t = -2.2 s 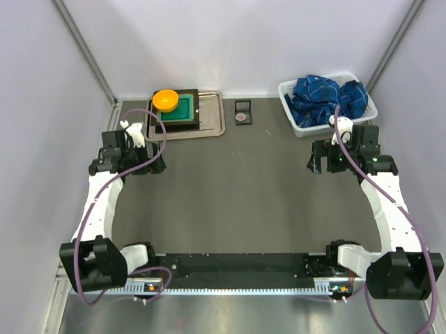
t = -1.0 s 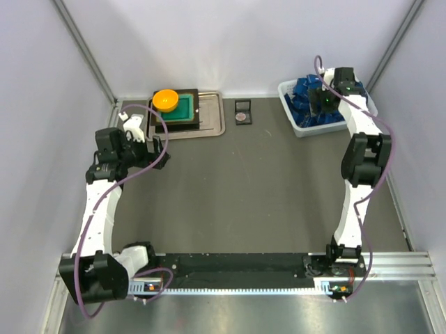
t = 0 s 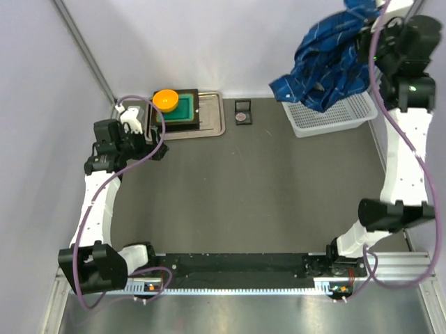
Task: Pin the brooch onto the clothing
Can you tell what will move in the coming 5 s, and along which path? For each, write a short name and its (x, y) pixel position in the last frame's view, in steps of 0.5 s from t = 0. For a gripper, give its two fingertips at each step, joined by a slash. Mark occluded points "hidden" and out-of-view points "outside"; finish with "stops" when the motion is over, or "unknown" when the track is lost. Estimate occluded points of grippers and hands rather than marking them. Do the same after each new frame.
blue plaid shirt: (328, 61) (301, 113) (270, 158) (254, 178) (245, 192) (238, 194) (207, 204) (200, 216) (199, 216) (201, 213) (227, 202)
robot's left gripper: (147, 146)/(168, 147) (145, 143)/(166, 144) (150, 148)/(170, 152) (158, 149)/(175, 154) (234, 152)/(243, 168) (247, 175)/(247, 175) (176, 226)/(176, 226) (178, 189)/(181, 214) (174, 176)/(183, 189) (183, 184)/(183, 184) (223, 202)/(223, 203)
robot's right gripper: (353, 36)/(353, 36) (320, 61)/(320, 61) (271, 143)/(271, 143) (239, 177)/(250, 159) (288, 162)/(305, 158) (291, 164)/(307, 160) (279, 168)/(293, 164) (247, 176)/(258, 169) (227, 193)/(237, 186) (230, 192)/(230, 192) (242, 123)/(242, 123)

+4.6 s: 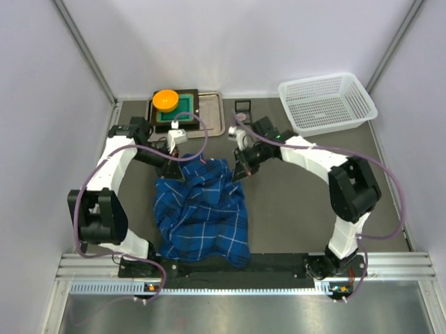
blue plaid shirt: (201, 212) (233, 199) (240, 197) (234, 200) (233, 200) (235, 198) (254, 190) (271, 185) (274, 186) (262, 176) (243, 189)
robot's left gripper: (185, 179)/(185, 179) (231, 203)/(229, 214) (197, 200)/(195, 216) (177, 164)/(182, 175) (168, 163)/(174, 172) (168, 167)/(173, 177) (186, 171)/(187, 186) (211, 175)/(207, 195) (240, 173)/(234, 188) (203, 145)/(203, 145) (192, 226)/(188, 234)
robot's right gripper: (233, 181)/(233, 181) (235, 124)/(236, 124) (252, 185)/(260, 165) (246, 210)/(249, 196) (238, 212)/(239, 206) (245, 208)/(245, 208) (289, 155)/(289, 155) (318, 168)/(318, 168) (335, 171)/(335, 171) (316, 150)/(316, 150) (306, 175)/(306, 175)

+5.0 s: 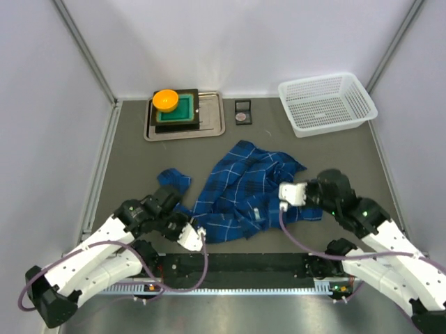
blue plaid shirt: (242, 193) (234, 196) (234, 196) (234, 195) (239, 179) (244, 175) (243, 179) (242, 180) (242, 180) (244, 178) (248, 142)
robot's left gripper: (190, 225)/(186, 235) (199, 204)/(198, 217) (216, 208)/(214, 219) (217, 216)/(215, 223) (199, 170)/(199, 170) (181, 188)/(181, 188) (181, 197)/(181, 197) (181, 200)/(181, 200) (181, 195)/(182, 202) (179, 201)/(179, 201) (166, 126)/(166, 126)
robot's right gripper: (308, 183)/(308, 183) (310, 197)/(310, 197) (311, 199)/(311, 199) (311, 200)/(311, 200) (311, 182)/(311, 182) (311, 152)/(311, 152) (294, 181)/(298, 169) (300, 187)/(303, 172) (299, 170)/(299, 170) (302, 168)/(302, 168) (324, 103)/(324, 103)

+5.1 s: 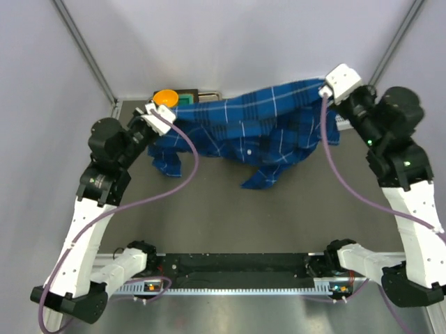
blue plaid shirt: (249, 129) (256, 115) (260, 115) (264, 126) (256, 199) (240, 228) (236, 234) (235, 225) (235, 215) (234, 209) (234, 209)
white plastic basket: (328, 104) hidden hidden hidden (328, 104) (328, 104) (328, 104) (332, 102) (337, 101) (341, 99) (341, 99)
robot's left gripper: (160, 111)/(160, 111) (133, 50)/(133, 50) (148, 84)/(148, 84) (122, 91)/(122, 91) (97, 114)/(97, 114) (157, 139)/(157, 139) (172, 165)/(172, 165) (172, 143)/(172, 143) (157, 143)/(167, 149) (159, 143)/(171, 150) (148, 164)/(163, 168)
robot's right gripper: (337, 81)/(337, 81) (378, 46)/(378, 46) (327, 82)/(327, 82) (424, 72)/(424, 72) (417, 120)/(417, 120) (324, 130)/(324, 130) (298, 158)/(298, 158) (294, 132)/(295, 131) (313, 147)/(329, 133) (317, 194)/(330, 184) (319, 193)/(319, 193)

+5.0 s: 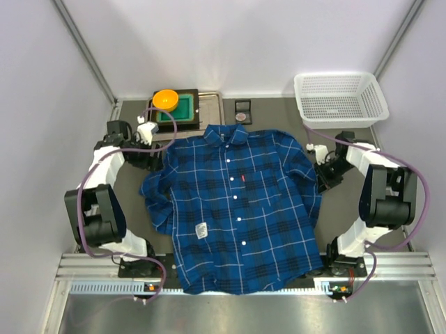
robot's left gripper: (149, 163)/(163, 168) (147, 180)/(160, 184) (147, 179)/(161, 182) (148, 178)/(162, 181) (148, 177)/(162, 181) (148, 175)/(162, 178) (149, 173)/(163, 176) (150, 170)/(164, 173) stops
robot's right gripper: (319, 193)/(319, 193) (321, 174)/(321, 174) (273, 205)/(278, 184) (306, 212)/(315, 196) (321, 202)/(321, 202) (264, 196)/(263, 191) (271, 199)/(275, 179) (252, 198)/(260, 184) (229, 199)/(239, 184) (237, 191)/(237, 191) (323, 117)/(323, 117)

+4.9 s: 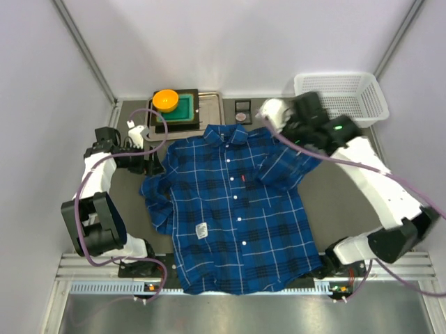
robot's left gripper: (150, 168)/(165, 171) (150, 165)/(164, 168) (149, 167)/(163, 170) (147, 168)/(162, 171) (146, 170)/(161, 174) (140, 180)/(157, 187) (148, 208)/(160, 221) (159, 221)/(159, 221) (179, 178)/(180, 188) (157, 215)/(153, 232) (159, 227)/(159, 228)
robot's right gripper: (286, 142)/(286, 142) (395, 101)/(395, 101) (384, 119)/(384, 119) (383, 176)/(383, 176) (384, 199)/(386, 187) (374, 175)/(379, 152) (312, 179)/(319, 158) (304, 181)/(313, 164) (307, 183)/(316, 165) (306, 189)/(315, 172) (306, 189)/(315, 173)

